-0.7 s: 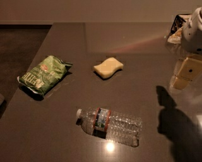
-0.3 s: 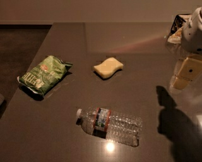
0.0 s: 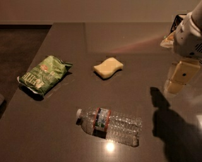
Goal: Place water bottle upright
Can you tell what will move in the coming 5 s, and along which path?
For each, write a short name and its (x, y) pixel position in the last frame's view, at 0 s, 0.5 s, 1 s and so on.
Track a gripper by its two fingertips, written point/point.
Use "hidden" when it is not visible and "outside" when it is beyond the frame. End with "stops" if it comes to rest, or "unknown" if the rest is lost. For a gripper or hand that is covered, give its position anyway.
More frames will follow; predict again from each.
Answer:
clear plastic water bottle: (110, 126) (110, 126) (110, 126) (110, 126) (110, 126) (110, 126) (110, 125) (112, 119) (119, 103) (124, 87) (126, 78)
robot gripper: (168, 95)/(162, 45) (150, 109)/(141, 56) (126, 123)/(120, 66) (104, 135)/(105, 76) (97, 139)/(103, 85) (96, 142)/(103, 91) (96, 138)/(102, 103) (99, 127)/(104, 106) (106, 109)/(111, 88) (113, 93)/(117, 72) (116, 83)/(118, 64)

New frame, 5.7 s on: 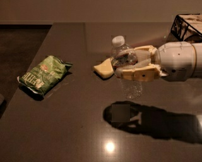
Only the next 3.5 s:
clear plastic water bottle: (127, 69) (125, 73) (123, 76) (122, 80) (121, 83) (122, 84) (122, 85) (124, 83)
robot gripper: (117, 73)/(121, 56) (115, 77)/(119, 61) (114, 80)/(119, 65) (114, 83)/(119, 68) (114, 84)/(119, 70) (115, 86)/(120, 71) (114, 87)/(120, 71) (115, 97)/(123, 63)

